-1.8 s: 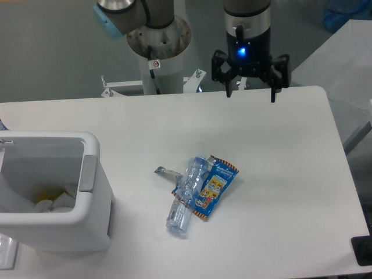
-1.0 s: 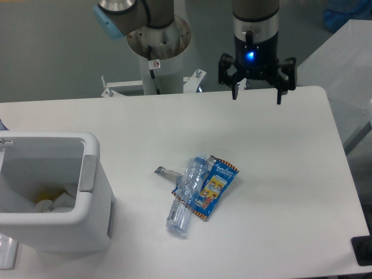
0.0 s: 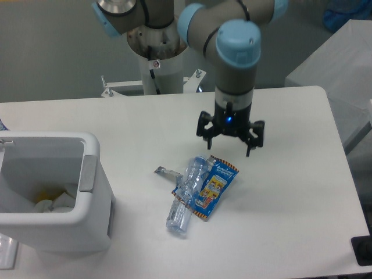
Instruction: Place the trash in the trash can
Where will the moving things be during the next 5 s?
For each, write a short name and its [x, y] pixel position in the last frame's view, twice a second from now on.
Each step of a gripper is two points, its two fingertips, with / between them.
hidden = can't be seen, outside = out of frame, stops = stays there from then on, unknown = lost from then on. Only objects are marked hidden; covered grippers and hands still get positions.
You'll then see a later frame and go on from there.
clear plastic bottle: [188, 196] [188, 196] [188, 196] [188, 196] [188, 196] [188, 196] [188, 196] [187, 196] [187, 196] [190, 194] [200, 198]
gripper: [246, 156]/[210, 150] [223, 162]/[194, 149] [222, 159]/[195, 144] [217, 198]/[186, 187] [206, 222]/[174, 212] [196, 228]/[165, 218] [191, 229]/[161, 218] [189, 228]/[165, 220] [188, 228]/[169, 221] [189, 228]/[170, 221] [210, 229]/[184, 225]

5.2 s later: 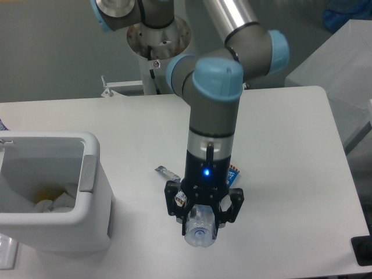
clear plastic bottle: [204, 201] [179, 189] [95, 153] [30, 146] [21, 152] [25, 173] [34, 190] [31, 185] stops
gripper: [215, 234]/[186, 231] [182, 235]/[148, 227] [95, 184]/[56, 170] [11, 172]/outside [0, 182]/outside [8, 208]/outside [23, 216]/outside [45, 216]/outside [167, 198]/[115, 185] [220, 190]/[175, 190] [212, 178]/[176, 174]

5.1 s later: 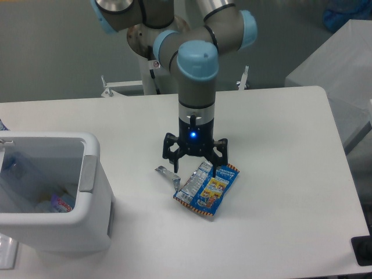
blue snack wrapper: [206, 186] [206, 186] [204, 187] [203, 187] [201, 188] [202, 189] [201, 189] [188, 196] [177, 199] [115, 167] [54, 135]
gripper: [212, 174]/[177, 170] [201, 178]/[171, 171] [190, 183]/[161, 176] [187, 182]/[170, 179] [185, 183]/[175, 180] [184, 185]/[178, 183] [185, 184]/[181, 184] [183, 196]/[178, 196] [166, 179]/[160, 179] [124, 125]/[116, 123] [38, 87]/[29, 83]

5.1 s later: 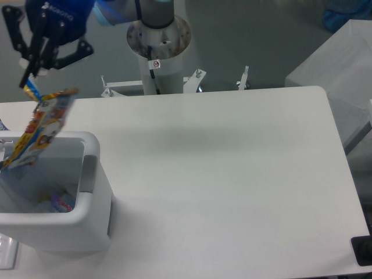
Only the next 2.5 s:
blue snack wrapper: [41, 128] [48, 152] [57, 182] [59, 203] [61, 203] [62, 204]
gripper: [27, 89]/[19, 85] [23, 124]/[15, 121] [44, 161]/[16, 149] [67, 160]/[16, 140] [164, 160]/[118, 159] [225, 141]/[188, 137]

